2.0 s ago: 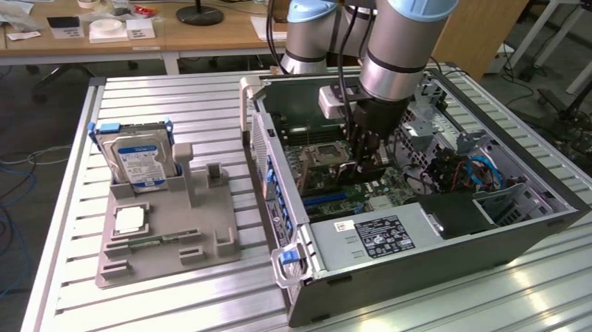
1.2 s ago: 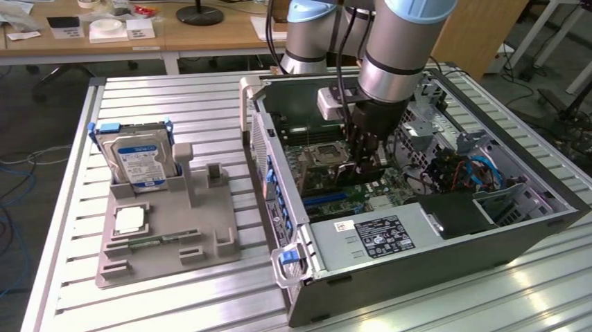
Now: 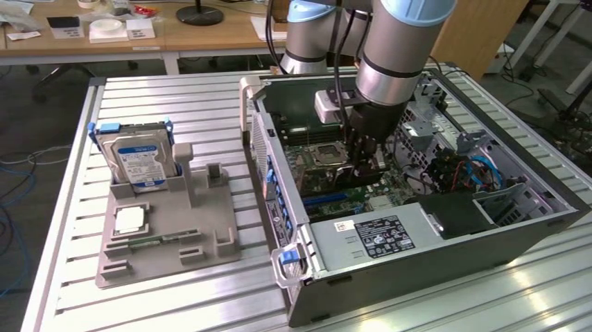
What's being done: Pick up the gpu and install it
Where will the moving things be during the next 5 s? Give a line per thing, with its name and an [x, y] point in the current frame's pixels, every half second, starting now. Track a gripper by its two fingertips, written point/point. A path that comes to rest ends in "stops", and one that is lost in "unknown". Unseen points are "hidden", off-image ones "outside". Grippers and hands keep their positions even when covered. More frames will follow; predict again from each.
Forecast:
black graphics card: [342, 177] [341, 178] [340, 178] [340, 179] [339, 179] [337, 180] [336, 181] stops
gripper: [350, 171]/[353, 179] [348, 172]/[351, 179] [348, 172]/[351, 180] [348, 173]/[351, 180] [346, 173]/[349, 181] [345, 174]/[349, 182] [343, 175]/[346, 182] [342, 176]/[345, 184] stops

